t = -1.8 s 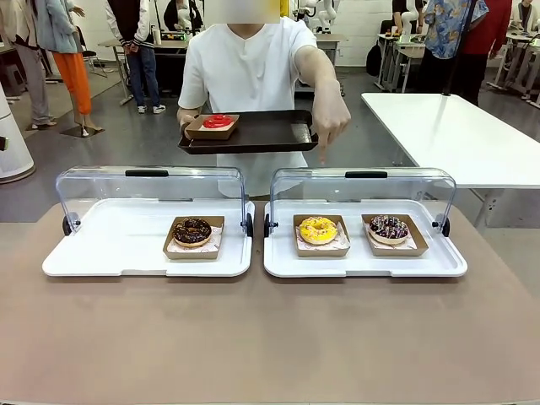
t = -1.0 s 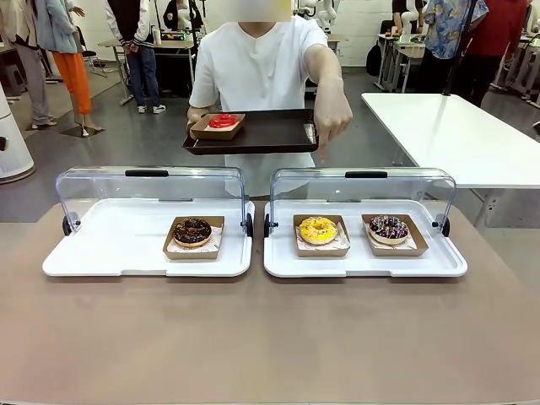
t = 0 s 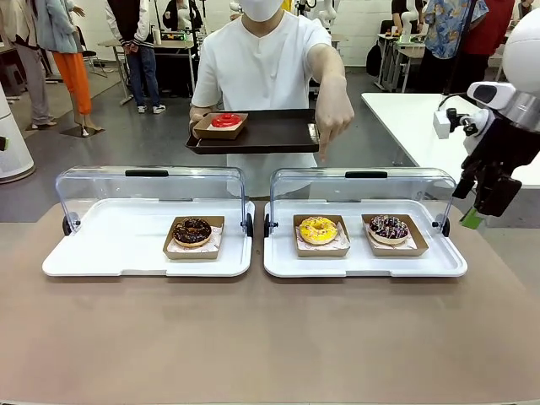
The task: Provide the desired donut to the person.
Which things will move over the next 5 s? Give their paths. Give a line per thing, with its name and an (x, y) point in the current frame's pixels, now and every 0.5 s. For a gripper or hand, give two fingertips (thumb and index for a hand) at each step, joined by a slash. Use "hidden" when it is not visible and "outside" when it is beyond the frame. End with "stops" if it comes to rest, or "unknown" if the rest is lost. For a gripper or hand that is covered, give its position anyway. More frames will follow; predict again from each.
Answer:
hand on the right: (319, 133)/(322, 161) (321, 132)/(324, 161) (323, 131)/(327, 159) (322, 132)/(326, 160) (318, 132)/(320, 161) (319, 133)/(321, 162) (320, 134)/(322, 162) (321, 134)/(323, 161) (323, 132)/(324, 160) (324, 130)/(325, 158) (325, 124)/(325, 148)
robot's right gripper: (458, 199)/(466, 226) (455, 197)/(463, 225) (431, 203)/(442, 231) (362, 208)/(369, 232) (344, 210)/(350, 234) (345, 209)/(351, 232) (339, 213)/(346, 238) (339, 226)/(343, 252) (336, 228)/(340, 254) (339, 232)/(344, 257) (338, 235)/(342, 259)

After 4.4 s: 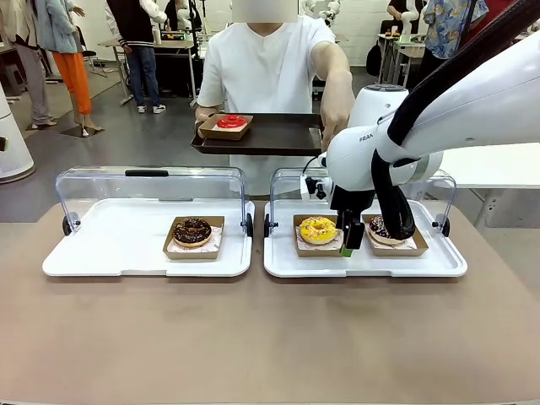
hand on the right: (324, 132)/(325, 159) (325, 125)/(325, 150) (326, 119)/(326, 141) (323, 118)/(325, 140) (318, 119)/(323, 141) stops
robot's right gripper: (340, 231)/(344, 256) (338, 235)/(343, 259) (337, 235)/(341, 259) (338, 236)/(342, 260) (338, 238)/(343, 260) (339, 242)/(343, 261) (340, 247)/(343, 262) (341, 258)/(341, 261) (341, 260)/(341, 260) (341, 260)/(341, 260) (346, 255)/(346, 255)

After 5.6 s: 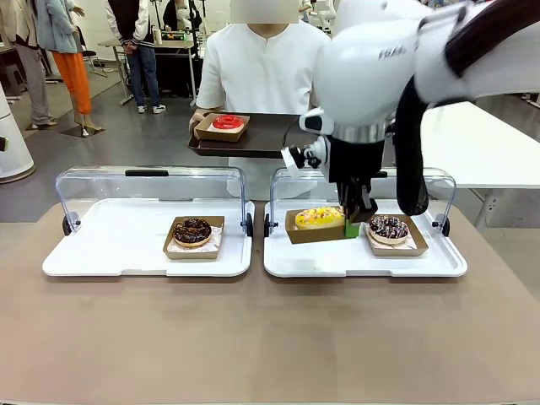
yellow donut in paper box: (321, 224) (321, 183) (318, 174) (316, 174) (316, 174) (311, 165) (297, 142) (283, 119) (287, 127) stops
red donut in paper box: (223, 127) (222, 127) (219, 127) (213, 132) (209, 144) (208, 144) (207, 144) (207, 143) stops
black serving tray: (260, 136) (259, 136) (257, 135) (255, 141) (255, 153) (255, 153) (254, 153) (253, 153) (252, 151) stops
hand on the left: (202, 118)/(197, 138) (202, 118)/(197, 138) (199, 117)/(194, 138) (190, 121)/(182, 141) (185, 131)/(175, 151) (184, 132)/(174, 152) (183, 132)/(174, 152) stops
hand on the right: (317, 119)/(324, 141) (317, 118)/(324, 140) (317, 117)/(324, 139) (321, 123)/(330, 143) (325, 133)/(335, 154) (325, 132)/(336, 155) (324, 131)/(335, 155) (324, 131)/(334, 155) stops
robot's right gripper: (351, 238)/(351, 238) (354, 193)/(354, 194) (352, 184)/(352, 184) (351, 184)/(351, 185) (351, 184)/(351, 185) (351, 184)/(351, 185) (335, 152)/(335, 152) (308, 128)/(308, 128) (309, 133)/(309, 133) stops

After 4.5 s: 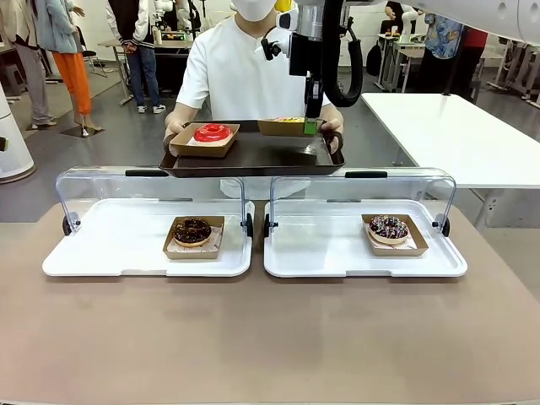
yellow donut in paper box: (287, 127) (289, 127) (292, 132) (291, 137) (291, 139) (291, 140) (290, 140) (292, 138) (295, 136) (310, 129) (344, 116)
red donut in paper box: (206, 139) (205, 140) (204, 140) (204, 139) (204, 138) (203, 138) (203, 138) (205, 136) (209, 133) (235, 128) (297, 123)
black serving tray: (252, 149) (251, 149) (250, 149) (250, 148) (249, 147) (249, 147) (248, 147) (250, 145) (254, 142) (275, 136) (322, 125)
hand on the left: (181, 129)/(172, 150) (181, 129)/(172, 150) (180, 129)/(171, 150) (180, 128)/(171, 149) (180, 128)/(171, 149) (179, 128)/(171, 148) (179, 128)/(171, 148) (181, 126)/(173, 145) (184, 122)/(177, 140) (213, 121)/(206, 137) (283, 123)/(273, 134)
hand on the right: (322, 127)/(333, 151) (321, 128)/(332, 152) (321, 128)/(331, 152) (321, 128)/(330, 152) (320, 128)/(330, 152) (320, 128)/(329, 151) (320, 128)/(328, 150) (320, 126)/(329, 148) (322, 125)/(330, 145) (330, 119)/(338, 136) (348, 106)/(355, 119)
robot's right gripper: (309, 133)/(309, 134) (311, 134)/(311, 134) (315, 139)/(315, 140) (312, 141)/(313, 143) (311, 138)/(314, 146) (311, 133)/(316, 145) (312, 129)/(318, 142) (354, 111)/(366, 125) (415, 109)/(427, 126) (412, 118)/(424, 134) (413, 117)/(424, 134)

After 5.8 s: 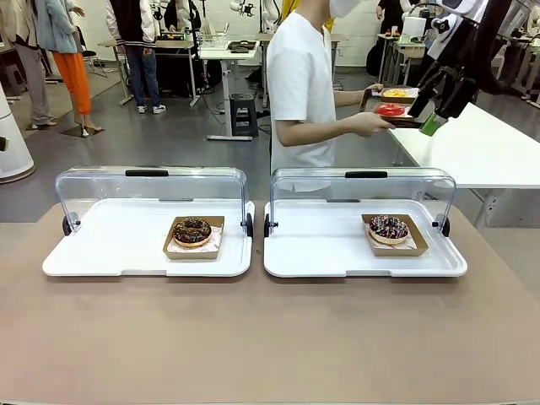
yellow donut in paper box: (398, 96) (417, 103) (434, 112) (442, 123) (447, 130) stops
red donut in paper box: (395, 113) (428, 120) (454, 129) (462, 140) (465, 149) stops
black serving tray: (397, 108) (425, 114) (448, 122) (456, 135) (460, 143) stops
hand on the left: (394, 127)/(381, 131) (433, 132)/(420, 138) (463, 140)/(451, 146) (472, 151)/(464, 158) (476, 158)/(471, 167) stops
hand on the right: (376, 86)/(382, 90) (392, 94)/(393, 102) (409, 103)/(407, 113) (421, 113)/(416, 122) (428, 121)/(421, 128) stops
robot's right gripper: (413, 117)/(424, 134) (450, 119)/(473, 136) (507, 120)/(527, 138) (511, 147)/(528, 166) (509, 155)/(526, 174) stops

